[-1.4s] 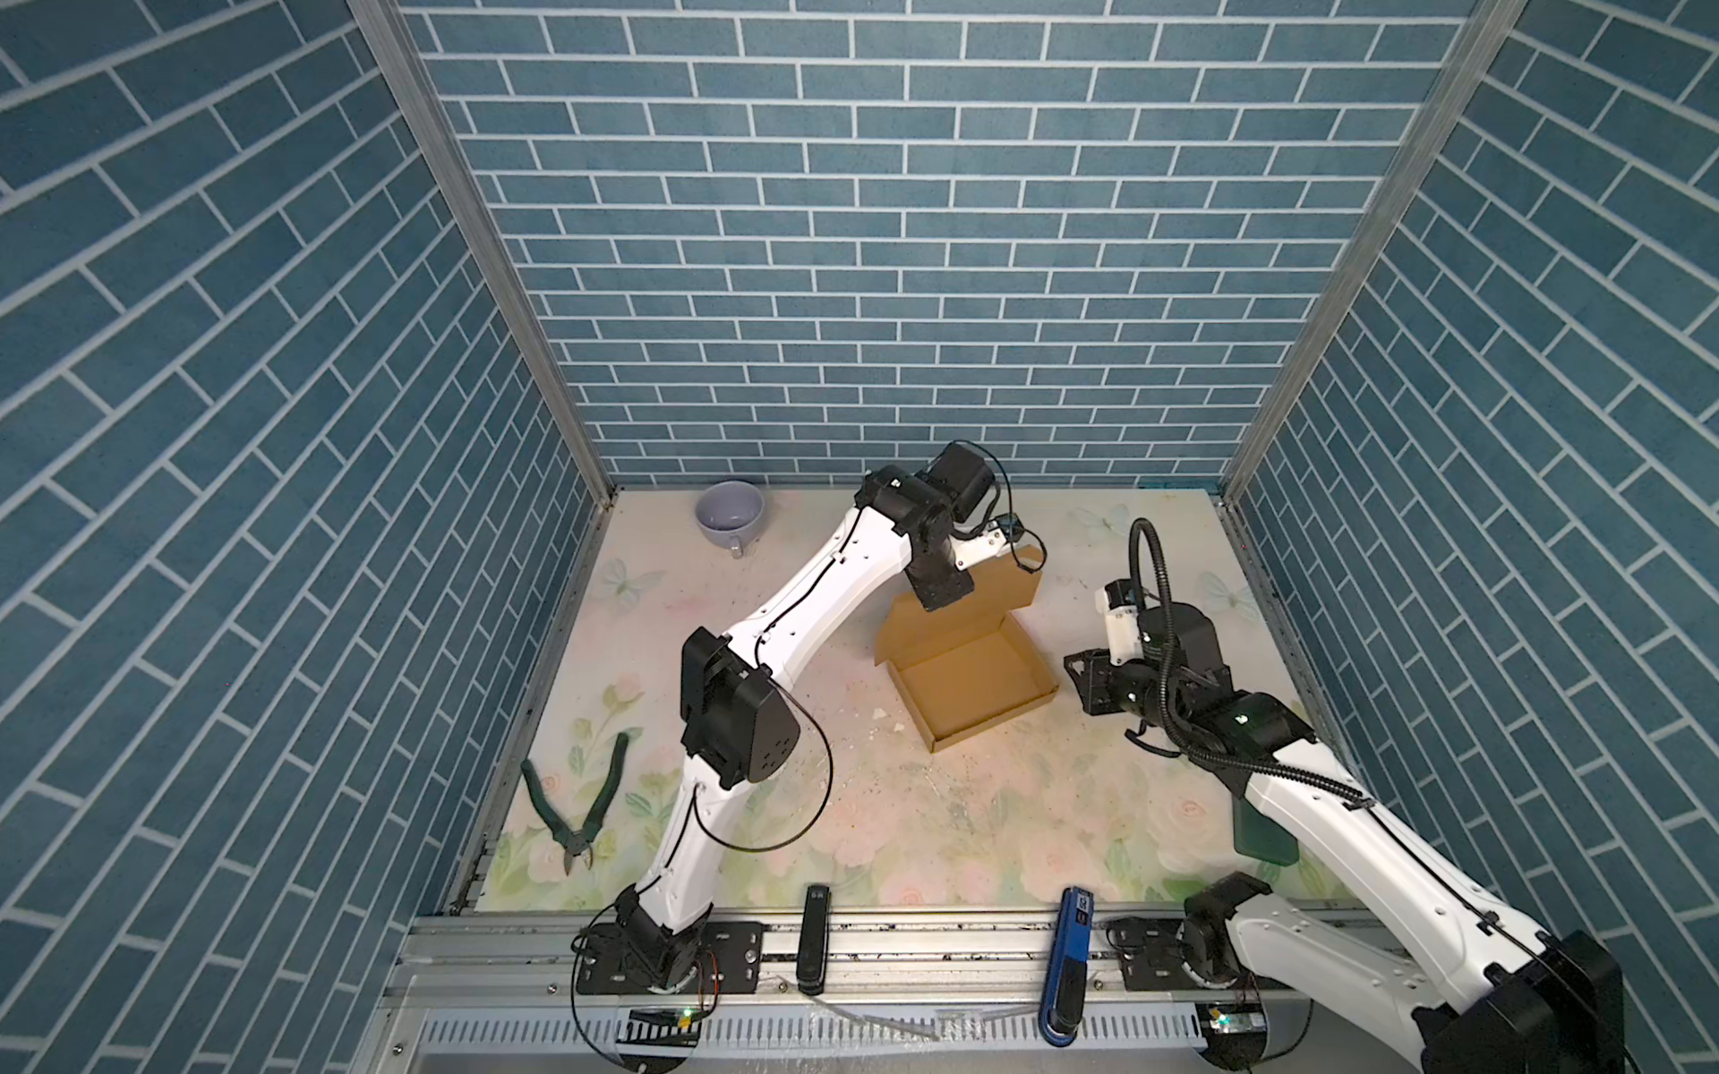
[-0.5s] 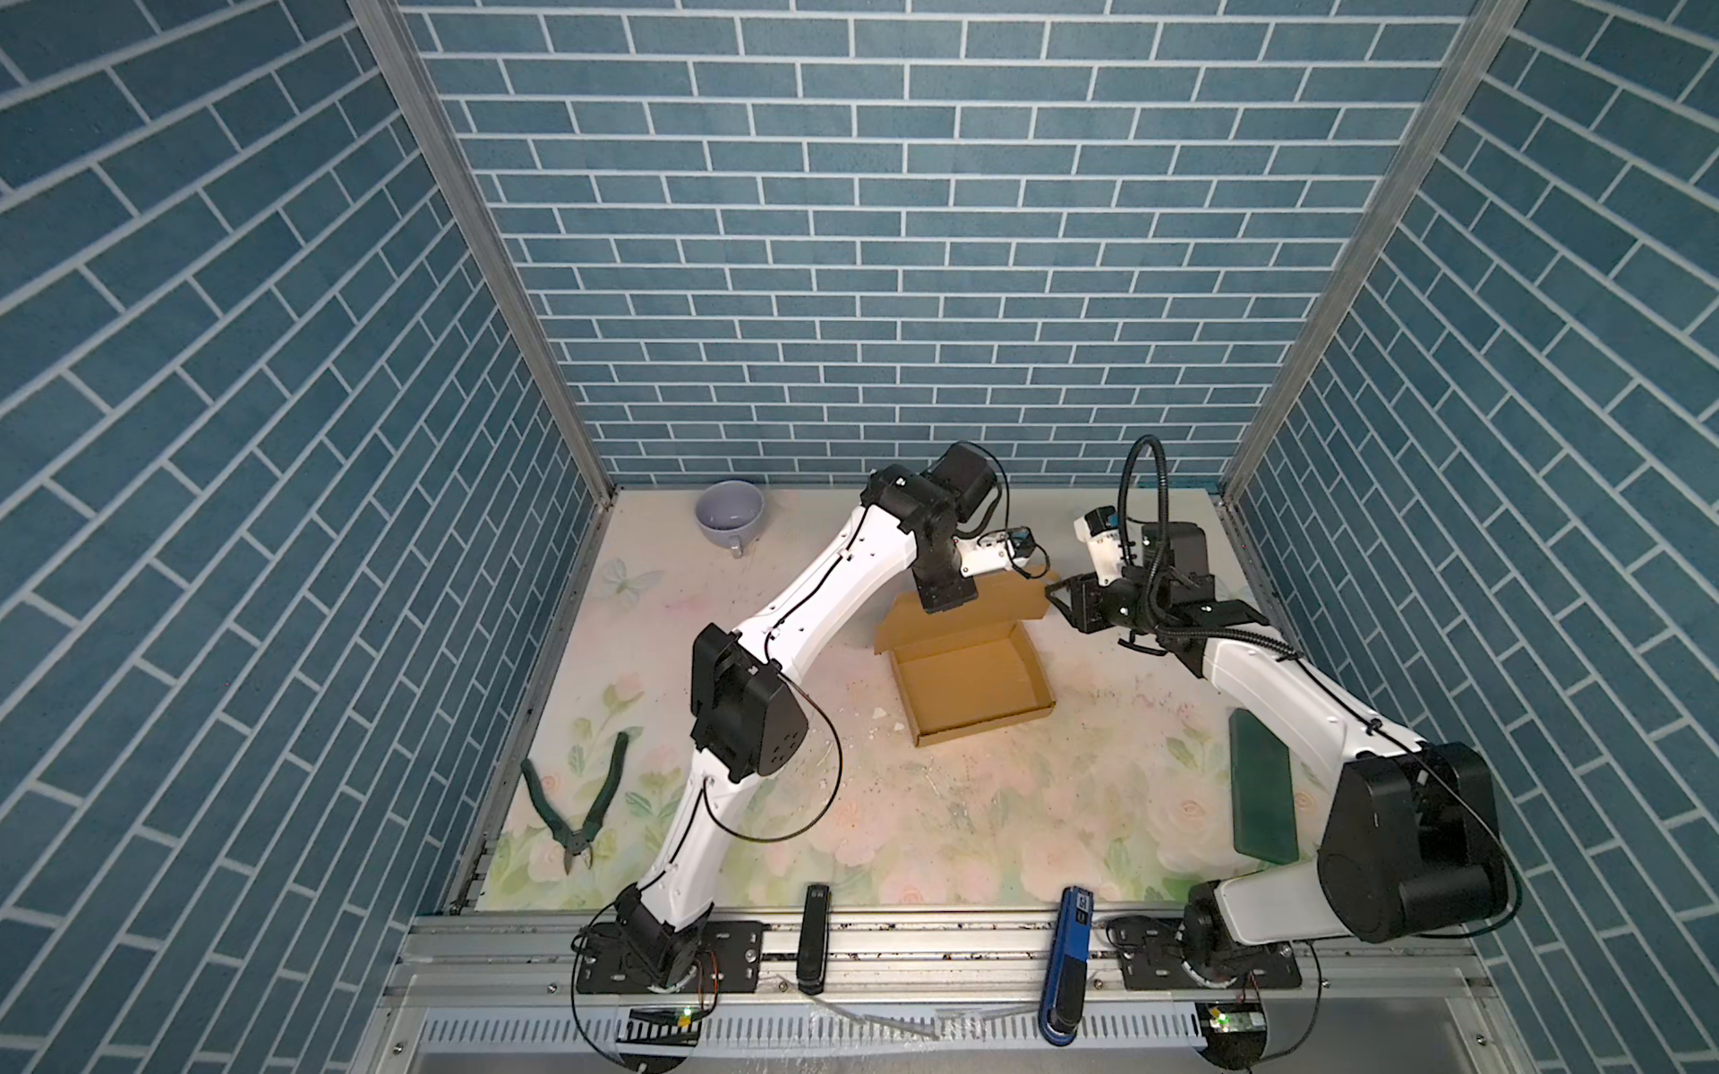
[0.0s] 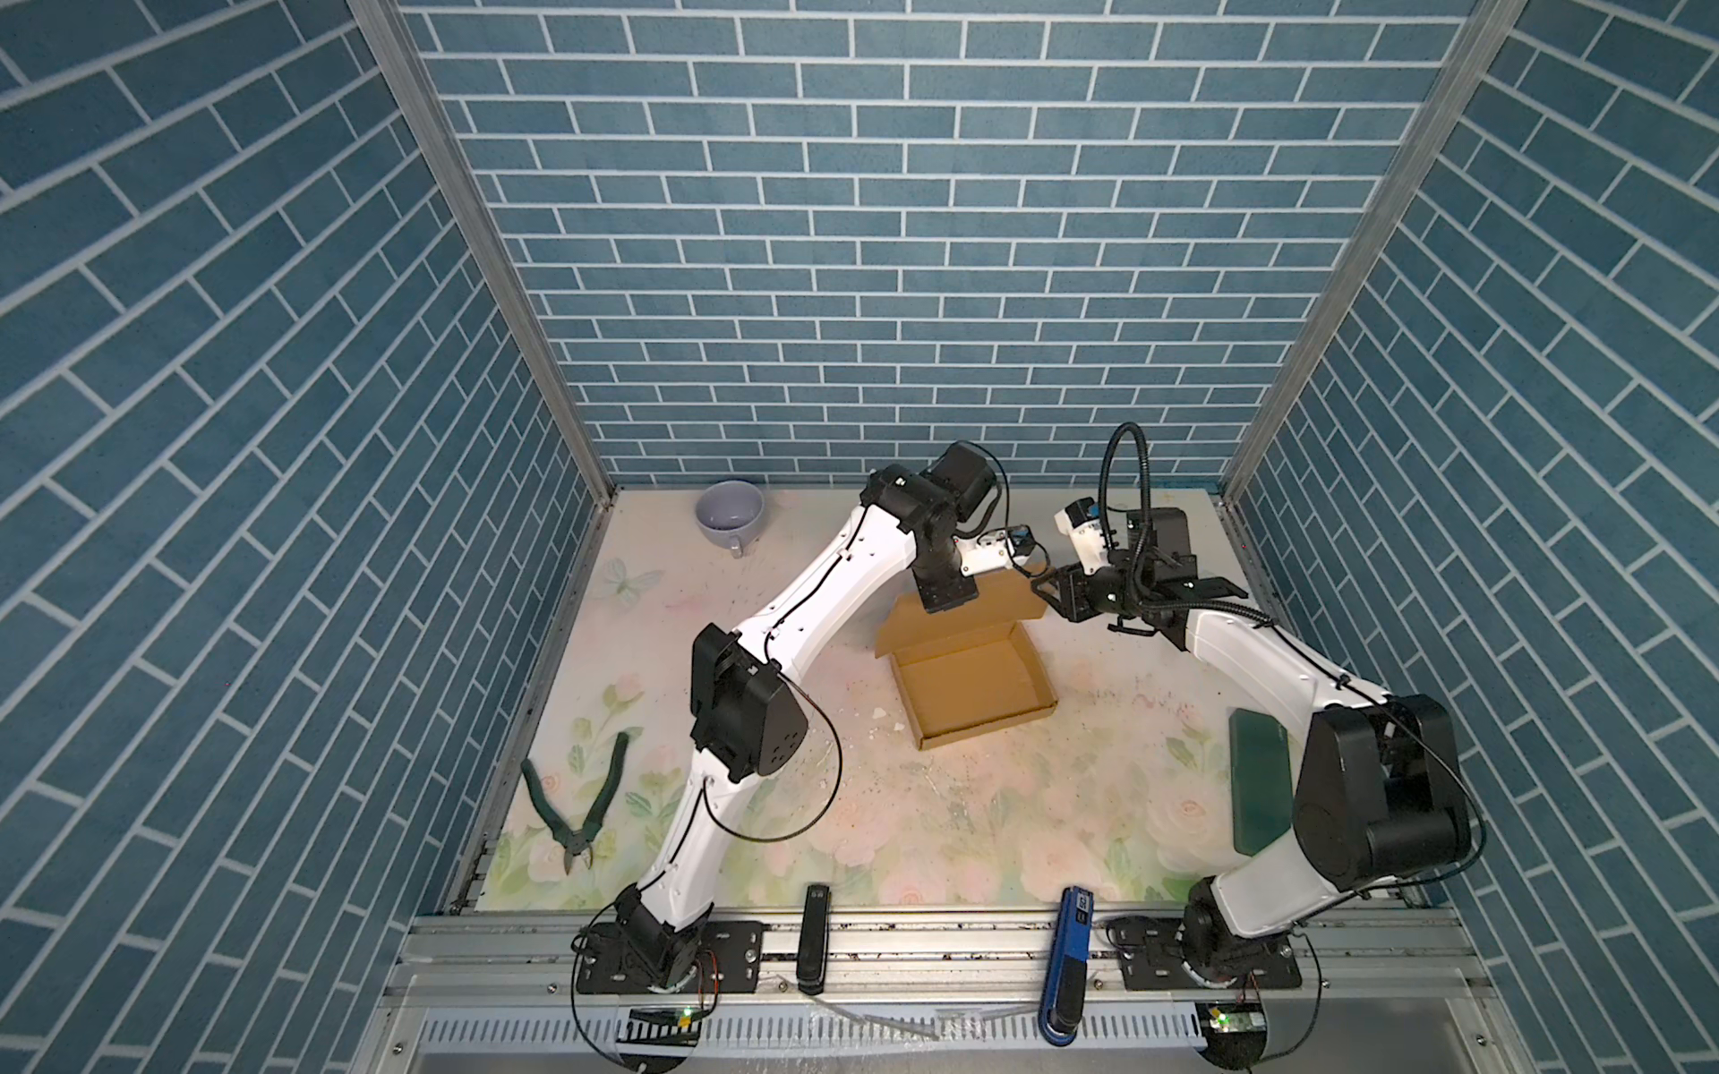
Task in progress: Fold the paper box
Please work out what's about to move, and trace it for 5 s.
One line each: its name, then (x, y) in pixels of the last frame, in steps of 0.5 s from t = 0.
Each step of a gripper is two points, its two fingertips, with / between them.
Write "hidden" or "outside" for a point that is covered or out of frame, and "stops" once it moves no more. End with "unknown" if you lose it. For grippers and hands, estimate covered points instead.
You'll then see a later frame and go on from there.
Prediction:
robot's left gripper: (954, 593)/(956, 597) (958, 590)/(960, 594) (949, 585)/(957, 602) (884, 558)/(905, 585) (848, 583)/(869, 599) (871, 585)/(887, 596) (878, 599)/(883, 602) (883, 601)/(884, 602) (886, 607)/(887, 607) (882, 629)/(883, 629) (878, 642)/(879, 642)
robot's right gripper: (1033, 585)/(1049, 580) (1030, 591)/(1034, 589) (1035, 593)/(1036, 592) (1037, 594)/(1037, 594) (1032, 599)/(1033, 598) (1033, 600)/(1034, 599) (1032, 600)/(1033, 599) (1025, 597)/(1026, 597) (1026, 612)/(1028, 612) (1023, 633)/(1025, 633) (1018, 650)/(1020, 650)

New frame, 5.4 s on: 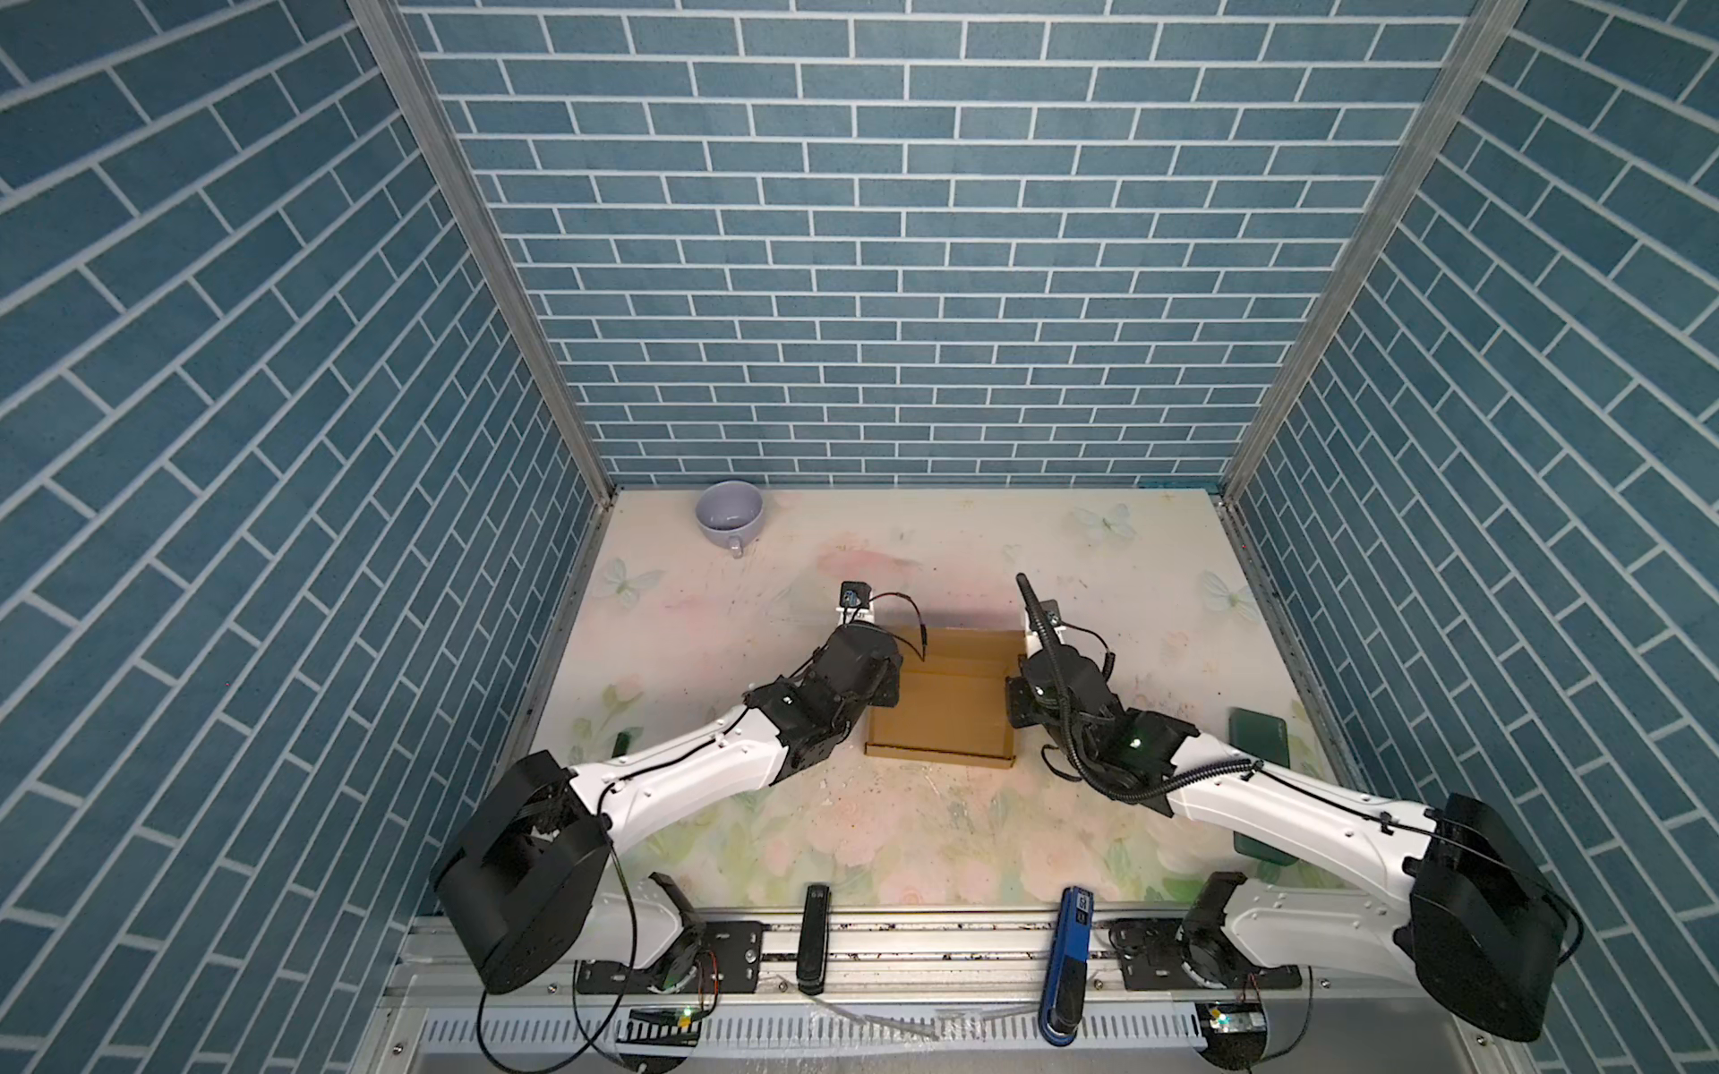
robot's left gripper: (879, 650)/(880, 650) (877, 662)/(878, 662) (875, 680)/(876, 680) (874, 695)/(875, 695) (873, 704)/(874, 704) (874, 710)/(875, 710) (881, 713)/(882, 713) (862, 724)/(885, 727) (815, 726)/(851, 729) (831, 664)/(872, 672) (880, 648)/(908, 658)
robot's right gripper: (1019, 660)/(1021, 660) (1016, 677)/(1018, 676) (1014, 696)/(1015, 695) (998, 720)/(1011, 717) (978, 776)/(1000, 765) (962, 733)/(984, 721) (954, 686)/(967, 681) (955, 714)/(965, 711) (961, 714)/(970, 712) (982, 717)/(994, 716) (1053, 719)/(1078, 721)

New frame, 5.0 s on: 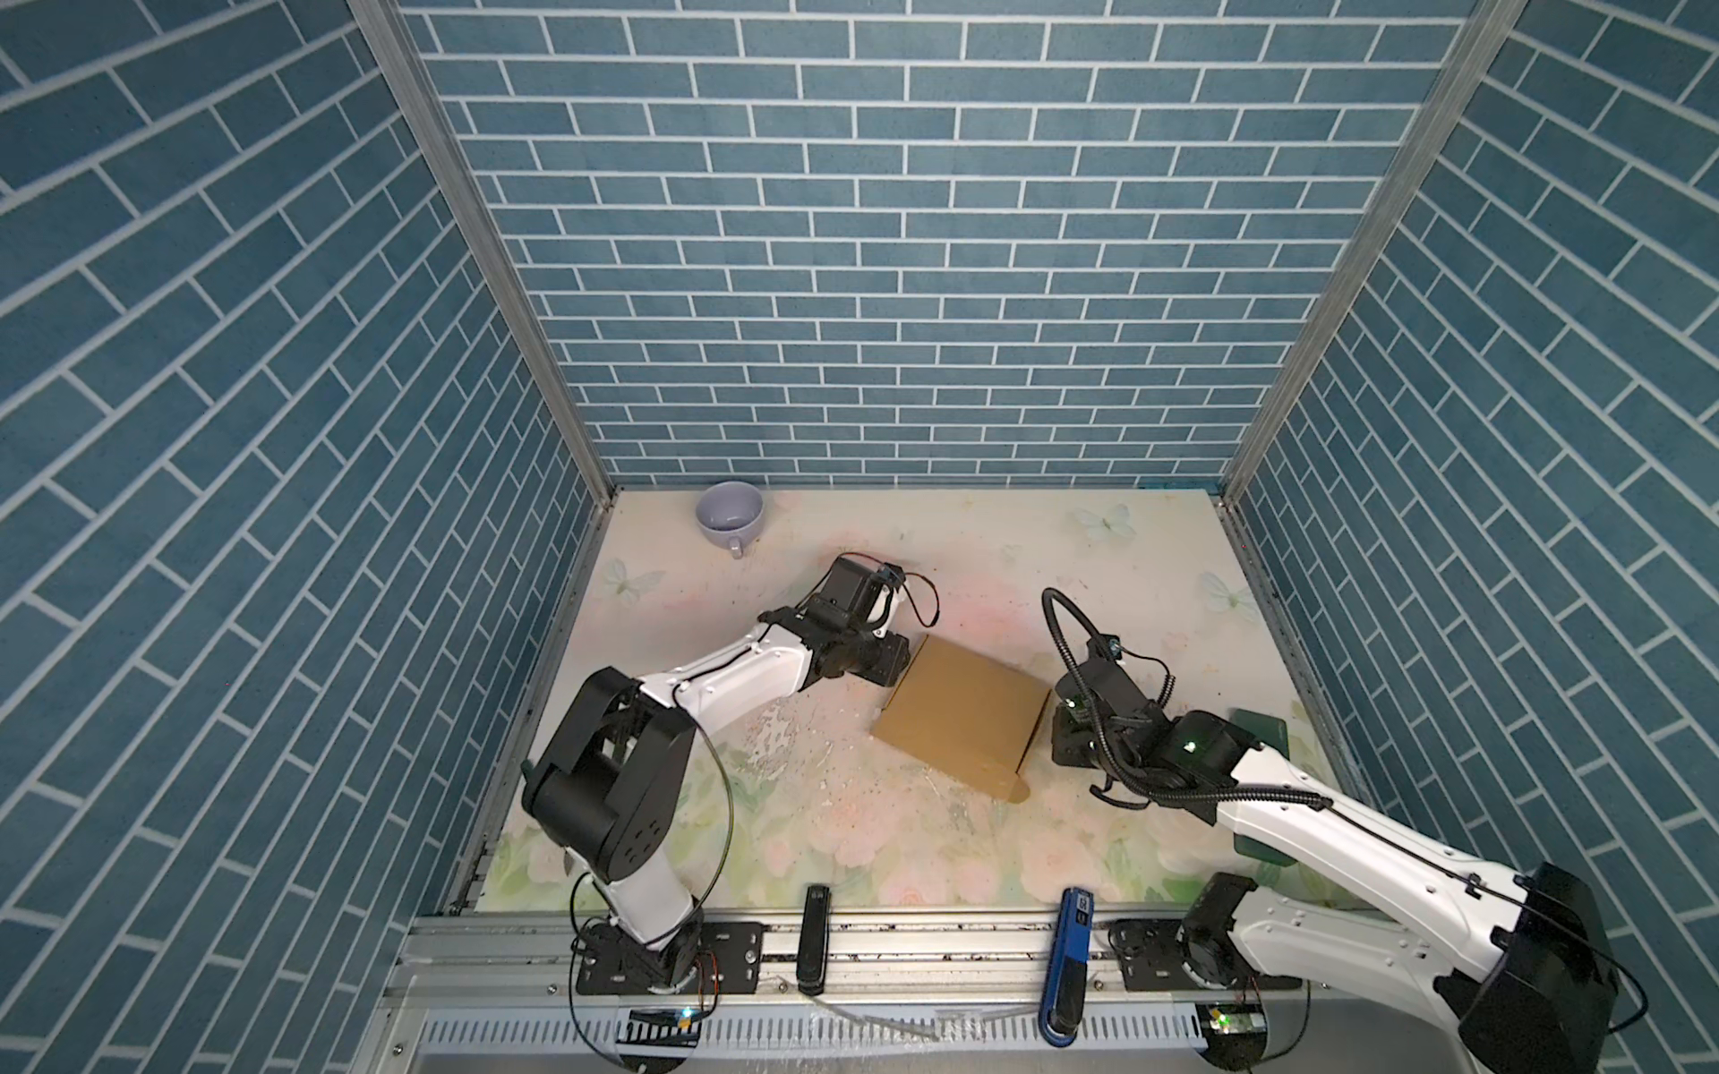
brown cardboard box: (962, 714) (962, 715) (961, 717) (956, 715) (956, 706) (956, 697) (953, 689) (949, 682) (952, 679) (988, 630) (1006, 625)
robot's left gripper: (881, 649)/(907, 659) (885, 665)/(903, 673) (886, 669)/(900, 675) (886, 670)/(895, 673) (886, 671)/(894, 674) (884, 672)/(893, 674) (878, 671)/(891, 675) (869, 668)/(884, 673) (842, 614)/(886, 622) (849, 599)/(895, 599) (889, 568)/(915, 562)
robot's right gripper: (1055, 721)/(1081, 724) (1067, 729)/(1089, 732) (1067, 724)/(1088, 728) (1046, 721)/(1087, 736) (1014, 708)/(1046, 731) (991, 690)/(1013, 711) (982, 677)/(1002, 696) (976, 671)/(988, 685) (983, 671)/(996, 683) (1028, 602)/(1040, 612) (1039, 607)/(1048, 619)

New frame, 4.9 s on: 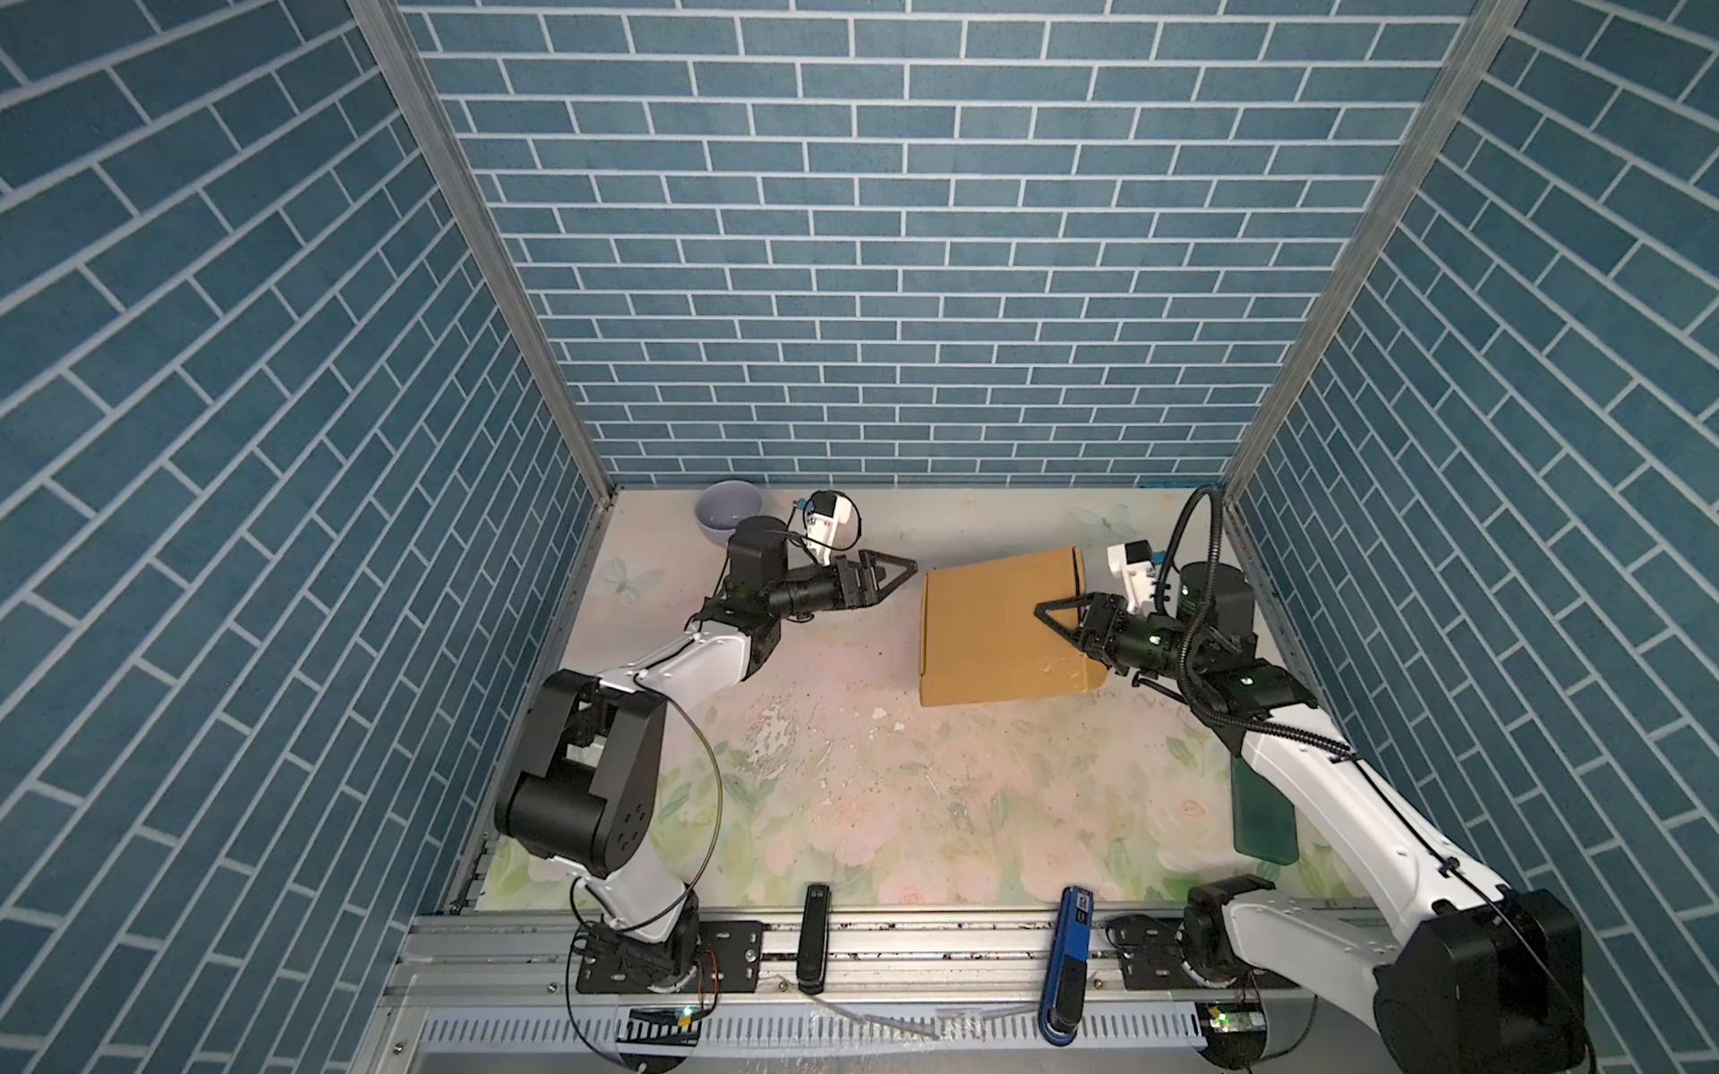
brown cardboard box: (1007, 628) (1001, 610) (995, 596) (994, 587) (994, 580) (991, 575) (960, 557) (931, 537) (922, 553) (912, 599) (902, 620)
robot's left gripper: (885, 571)/(914, 566) (902, 573)/(919, 561) (938, 563)/(946, 554) (951, 561)/(957, 552) (952, 552)/(955, 545) (951, 545)/(953, 538) (934, 532)/(934, 526) (883, 521)/(884, 504) (867, 551)/(873, 526) (866, 588)/(879, 562) (856, 593)/(872, 569)
robot's right gripper: (1038, 609)/(1048, 620) (1035, 587)/(1043, 596) (1028, 577)/(1034, 585) (1027, 570)/(1031, 578) (1028, 566)/(1033, 573) (1028, 561)/(1031, 568) (1042, 562)/(1052, 577) (1076, 562)/(1099, 558) (1053, 638)/(1081, 614) (1015, 688)/(1036, 646) (982, 698)/(1002, 651)

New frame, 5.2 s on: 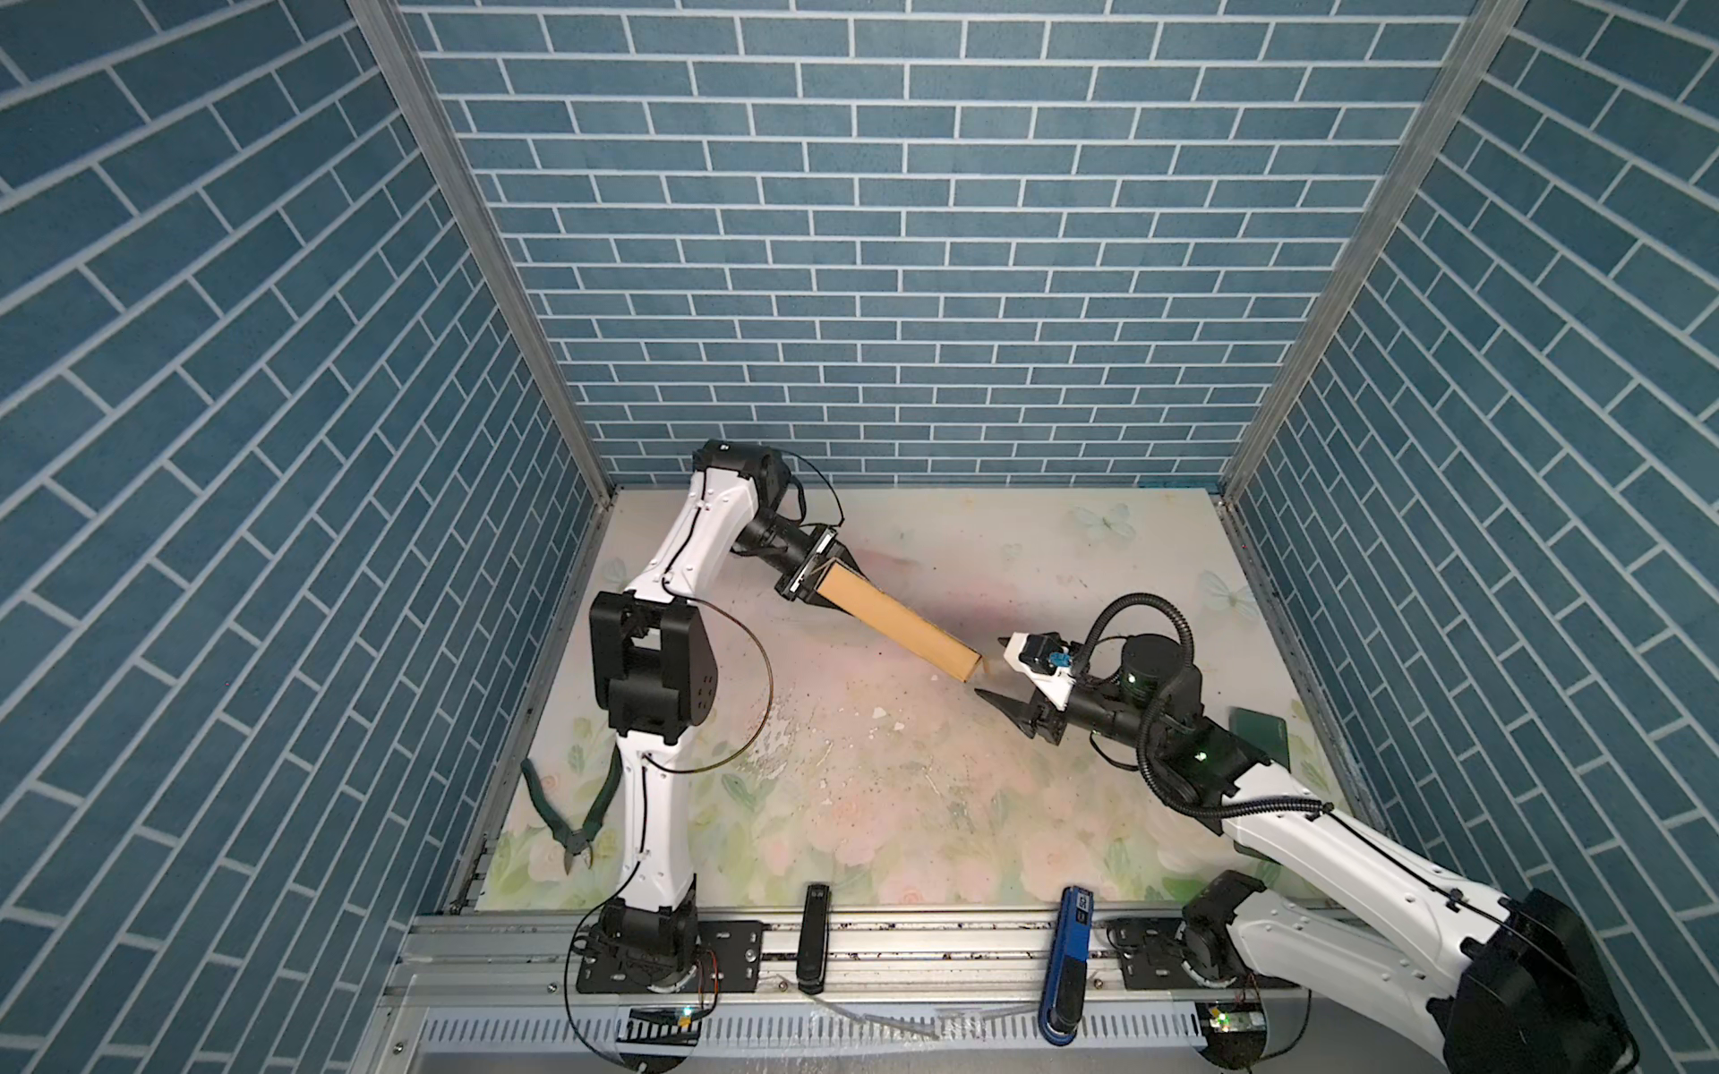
brown cardboard box: (900, 623) (898, 625) (897, 626) (897, 626) (899, 626) (901, 626) (902, 626) (905, 666) (907, 706) stops
robot's left gripper: (857, 611)/(872, 587) (857, 612)/(872, 589) (859, 612)/(874, 588) (860, 611)/(875, 587) (858, 613)/(873, 589) (859, 613)/(873, 589) (841, 610)/(864, 576) (747, 536)/(777, 508) (739, 595)/(779, 586) (800, 635)/(836, 643) (817, 649)/(843, 660)
robot's right gripper: (977, 690)/(998, 644) (954, 701)/(974, 654) (932, 686)/(953, 640) (923, 676)/(944, 632) (926, 662)/(940, 634) (928, 663)/(942, 635) (935, 665)/(949, 638) (944, 696)/(956, 668) (947, 740)/(955, 714) stops

